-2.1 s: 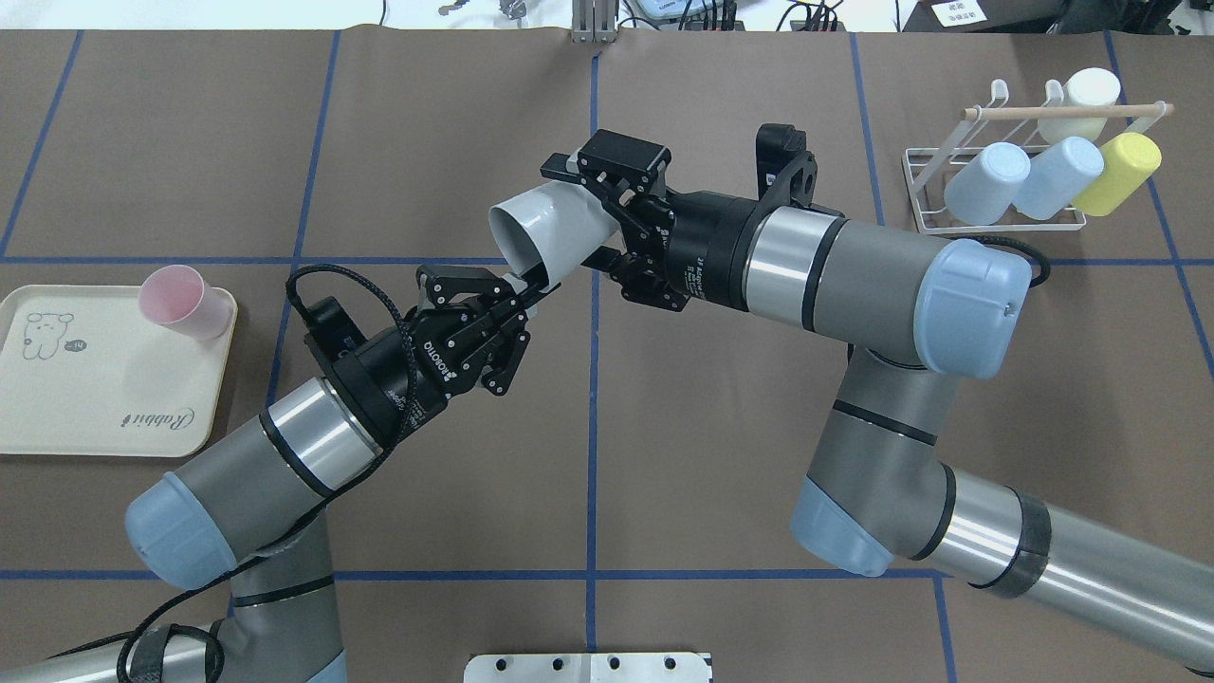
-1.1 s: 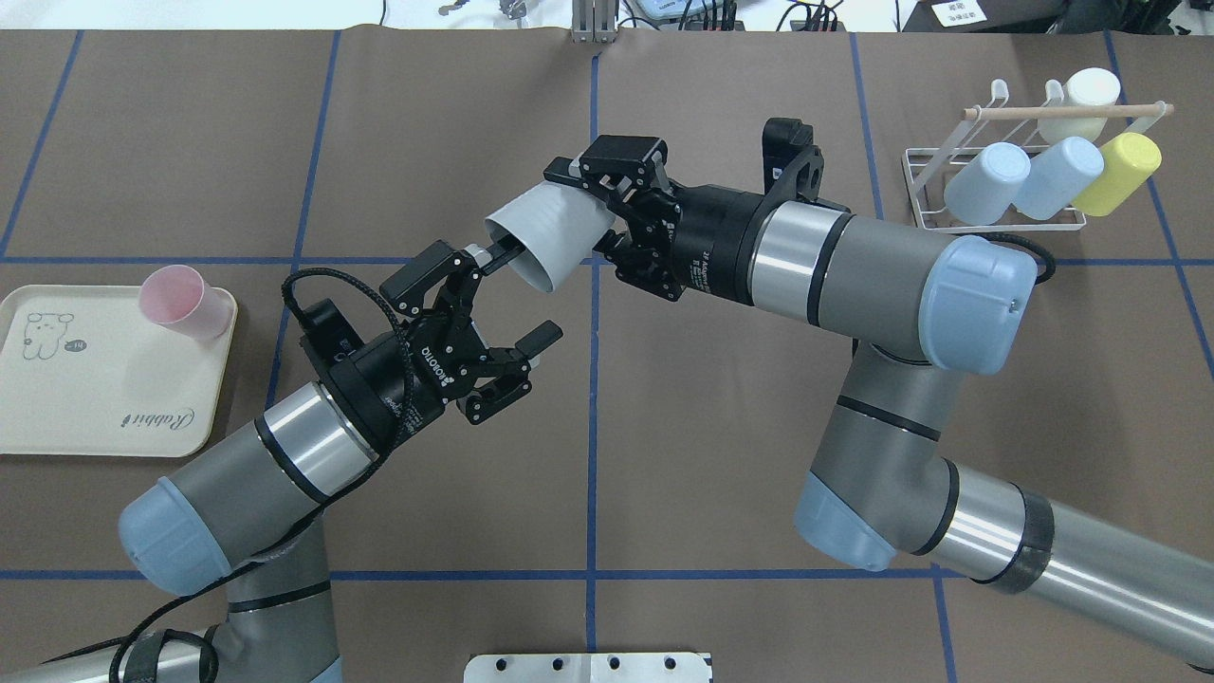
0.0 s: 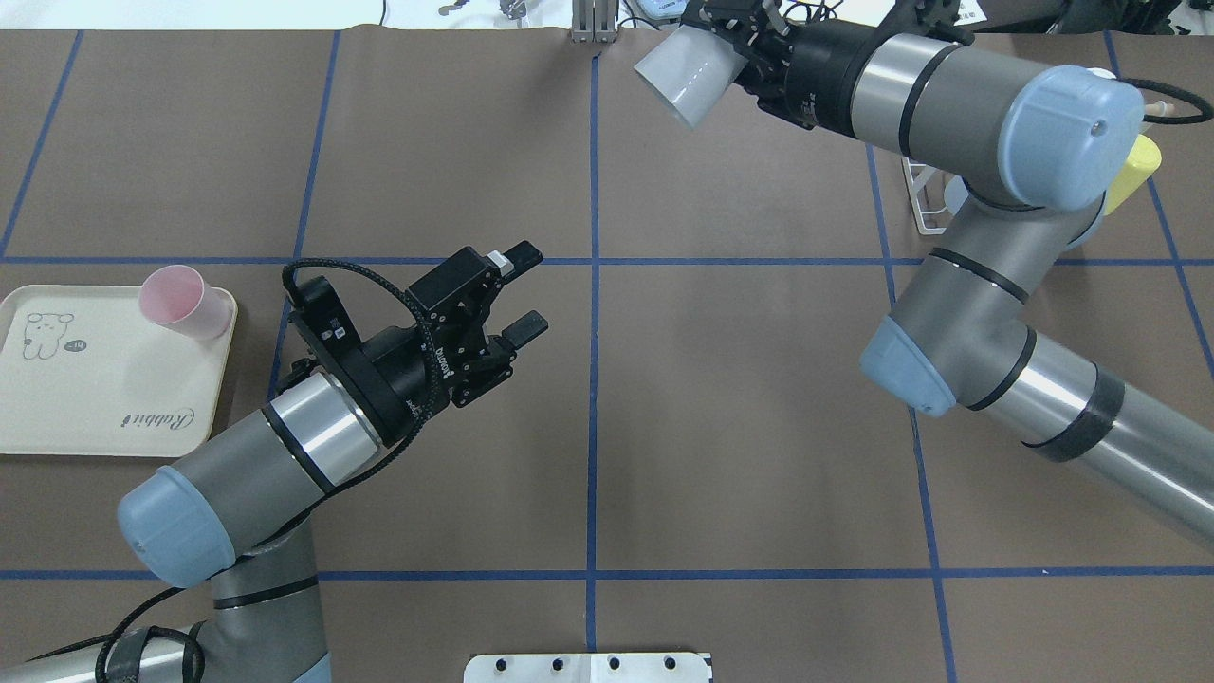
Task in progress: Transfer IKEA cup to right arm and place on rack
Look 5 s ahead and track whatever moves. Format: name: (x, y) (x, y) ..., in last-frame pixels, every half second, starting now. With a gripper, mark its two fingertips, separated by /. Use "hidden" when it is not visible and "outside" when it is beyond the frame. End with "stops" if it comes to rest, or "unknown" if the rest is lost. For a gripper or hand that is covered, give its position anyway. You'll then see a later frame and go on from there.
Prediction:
grey cup: (692, 70) (784, 19) (868, 5) (954, 12) (1049, 27) (1051, 34) (1037, 54) (1034, 61) (1036, 65) (1041, 70) (1042, 75)
robot's left gripper: (542, 312)/(536, 249) (507, 252)/(531, 190) (401, 181)/(451, 119) (316, 173)/(387, 128) (242, 181)/(322, 148) (221, 184)/(303, 153) stops
robot's right gripper: (690, 16)/(718, 64) outside outside outside outside outside (1034, 11)/(1091, 15) (1023, 32)/(1079, 35) (1029, 40)/(1085, 43) (1032, 45)/(1088, 48) (1026, 50)/(1082, 53)

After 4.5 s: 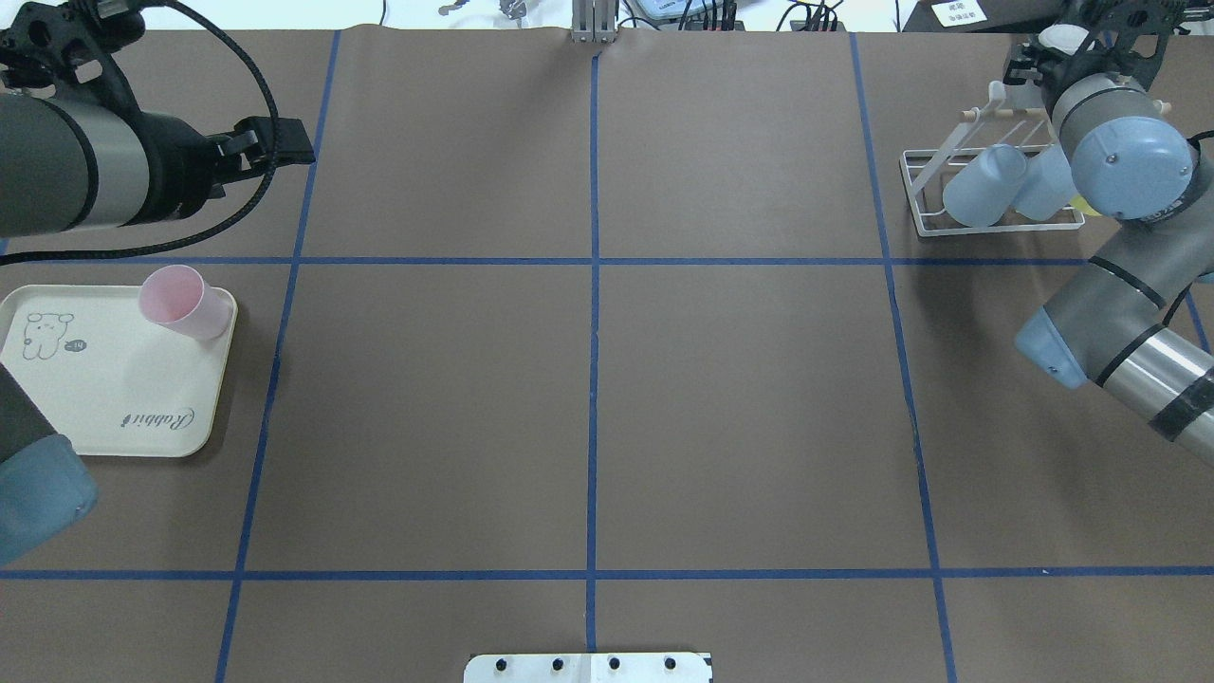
grey cup: (1041, 70) (1042, 75) (1043, 81) (1052, 82) (1066, 81) (1041, 108) (1041, 110) (1041, 110) (1041, 110) (1041, 110) hidden
robot's left gripper: (223, 184)/(306, 153) (224, 183)/(307, 152) (225, 184)/(307, 153) (229, 183)/(311, 152) (231, 183)/(314, 152) (232, 183)/(314, 152) (234, 184)/(316, 153) (222, 184)/(306, 155) (162, 165)/(253, 147) (112, 183)/(211, 180) (74, 209)/(168, 210)
robot's right gripper: (1032, 45)/(1088, 48) (1026, 50)/(1082, 53) (1023, 54)/(1078, 58) (1036, 62)/(1091, 65) (1058, 55)/(1114, 59) (1052, 55)/(1129, 60) (1050, 49)/(1131, 56) (1047, 13)/(1127, 22) outside outside/(971, 33) (772, 2)/(823, 68)

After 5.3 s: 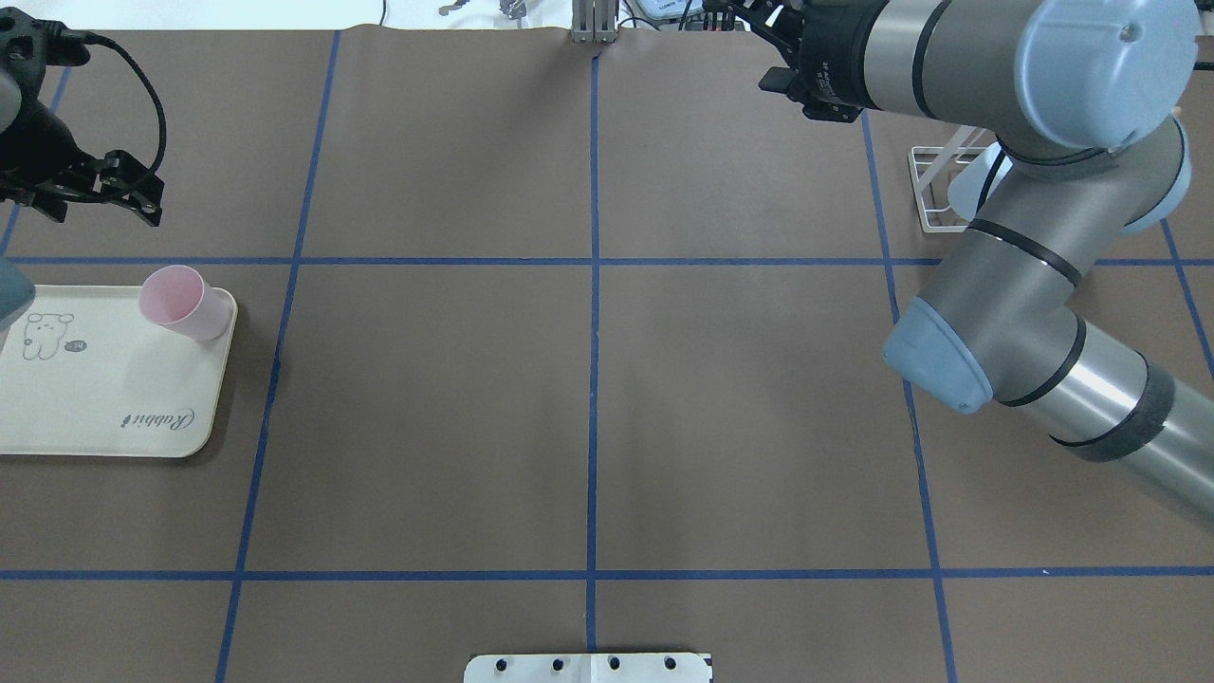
pink cup: (184, 304) (184, 304) (184, 304) (184, 304) (184, 304) (184, 304) (181, 302) (169, 289) (150, 226) (207, 138) (283, 115)
robot's left gripper: (70, 215)/(157, 220) (102, 227)/(177, 230) (86, 249)/(160, 251) (82, 265)/(156, 266) (108, 290)/(178, 292) (123, 299)/(172, 301) (144, 302)/(156, 302) (137, 289)/(139, 289) (107, 233)/(109, 232) (173, 156)/(175, 155) (264, 137)/(265, 136)
robot's right gripper: (713, 5)/(764, 77) (691, 10)/(742, 82) (684, 21)/(734, 90) (683, 25)/(733, 94) (687, 30)/(736, 98) (688, 31)/(738, 99) (688, 32)/(737, 99) (687, 32)/(736, 99) (682, 36)/(731, 104) (672, 46)/(720, 114) (665, 44)/(713, 113)

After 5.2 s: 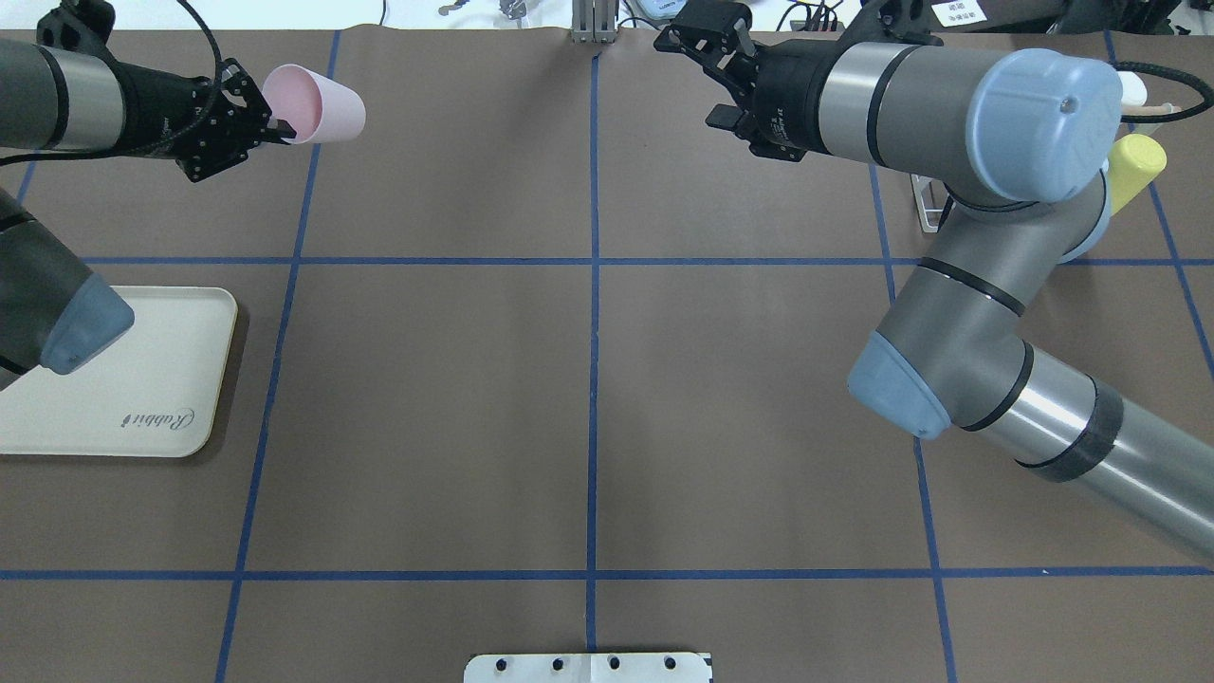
pink cup: (313, 106) (387, 120) (419, 120) (466, 139) (484, 118) (508, 121) (525, 129) (544, 138) (564, 145) (575, 152) (581, 154)
robot's left gripper: (295, 136)/(296, 135) (382, 158)/(382, 156) (413, 163)/(413, 161) (464, 186)/(464, 185) (488, 168)/(487, 166) (511, 172)/(510, 170) (525, 175)/(524, 173) (546, 190)/(545, 188) (565, 192)/(564, 191) (574, 202)/(574, 200) (581, 199)/(581, 197)
robot's right gripper: (663, 44)/(710, 114) (655, 41)/(696, 118) (633, 52)/(661, 136) (623, 67)/(640, 151) (602, 97)/(616, 178) (597, 100)/(610, 179) (594, 111)/(610, 187) stops

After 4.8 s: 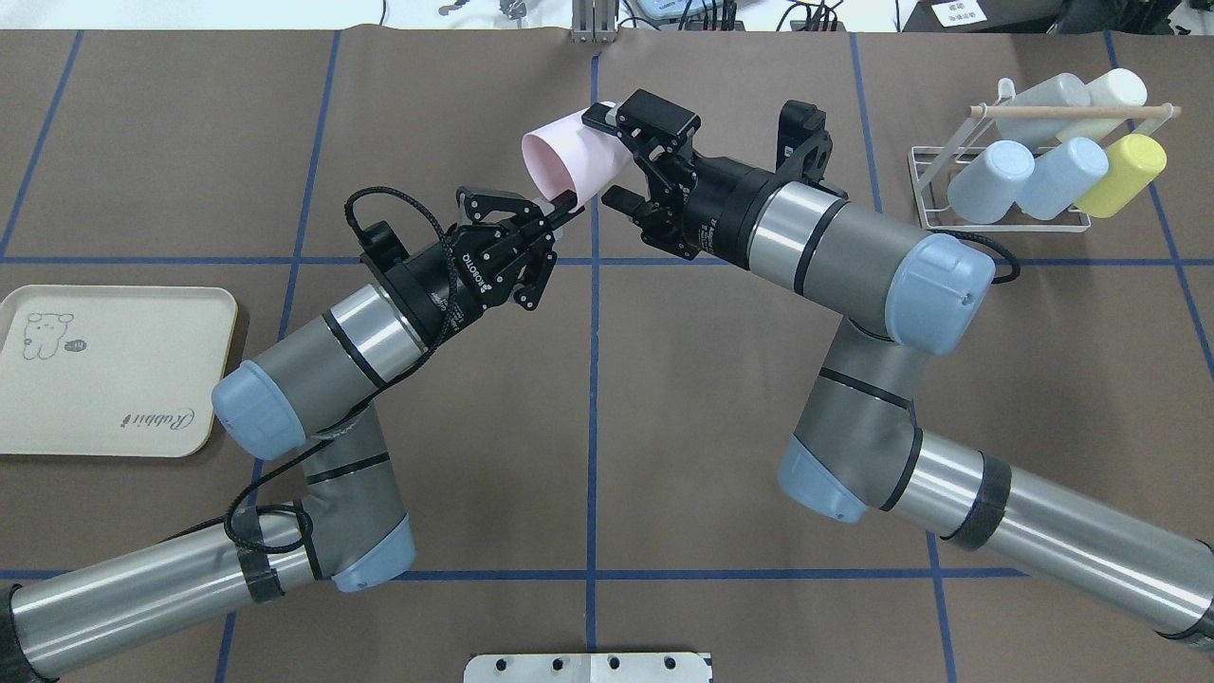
pink cup: (580, 154) (582, 154) (582, 154) (584, 157) (585, 158) (589, 169) (593, 179) (590, 178) (603, 160) (657, 95) (734, 36)
robot's left gripper: (579, 200)/(579, 198) (582, 199)/(581, 197) (582, 201)/(581, 199) (583, 202)/(582, 200) (584, 204)/(583, 202) (592, 220)/(591, 218) (594, 222)/(594, 220) (593, 228)/(588, 215) (590, 262)/(560, 190) (586, 262)/(558, 189) (586, 258)/(596, 193)
robot's right gripper: (589, 116)/(607, 190) (589, 116)/(607, 190) (589, 116)/(607, 190) (590, 115)/(608, 189) (590, 116)/(607, 190) (590, 115)/(608, 189) (591, 114)/(608, 188) (589, 121)/(602, 176) (599, 105)/(611, 161) (661, 37)/(671, 93) outside/(756, 31)

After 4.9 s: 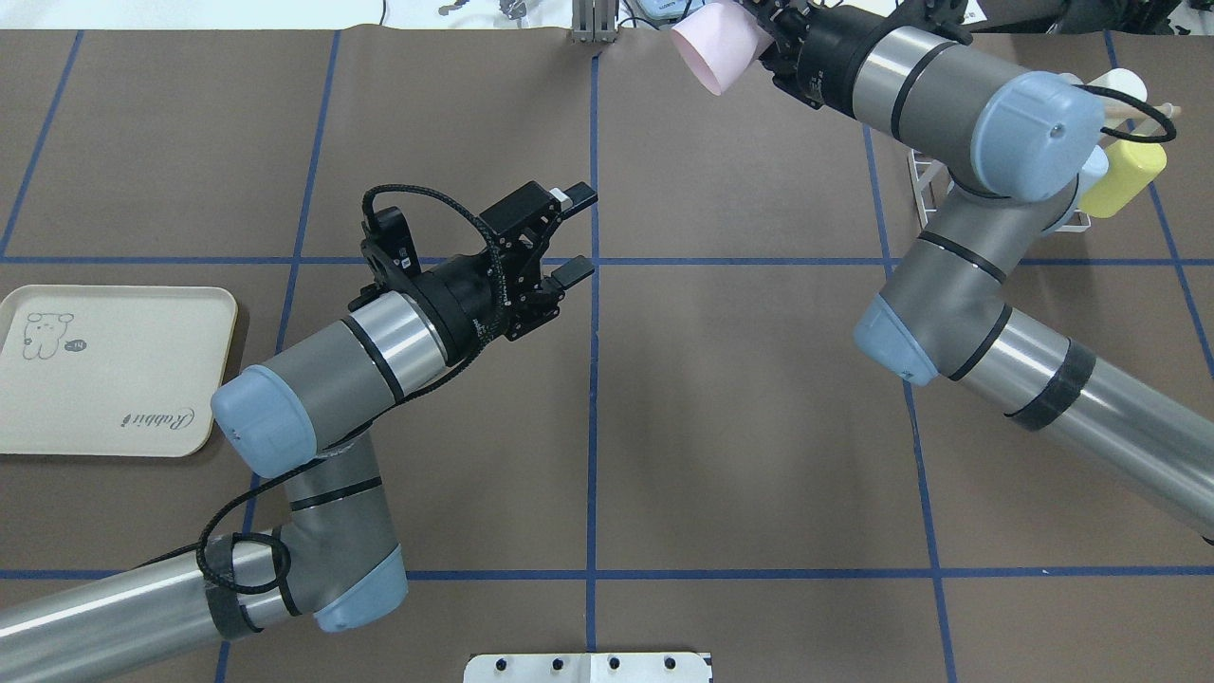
pink cup: (723, 40) (795, 15) (887, 6) (945, 13) (992, 26) (1000, 39) (1003, 53) (1007, 65) (997, 80) (987, 108) (986, 108)
robot's left gripper: (589, 258)/(592, 193) (544, 234)/(584, 170) (452, 177)/(508, 120) (312, 153)/(383, 112) (226, 161)/(301, 129) (217, 163)/(293, 133) (217, 164)/(293, 133) (218, 164)/(294, 134) (218, 164)/(294, 133) (219, 164)/(295, 133) (190, 151)/(268, 122)
robot's right gripper: outside/(742, 38) outside outside outside outside (990, 3)/(1046, 7) (992, 25)/(1048, 28) (990, 42)/(1045, 44) (982, 51)/(1038, 53) (973, 44)/(1049, 44) outside

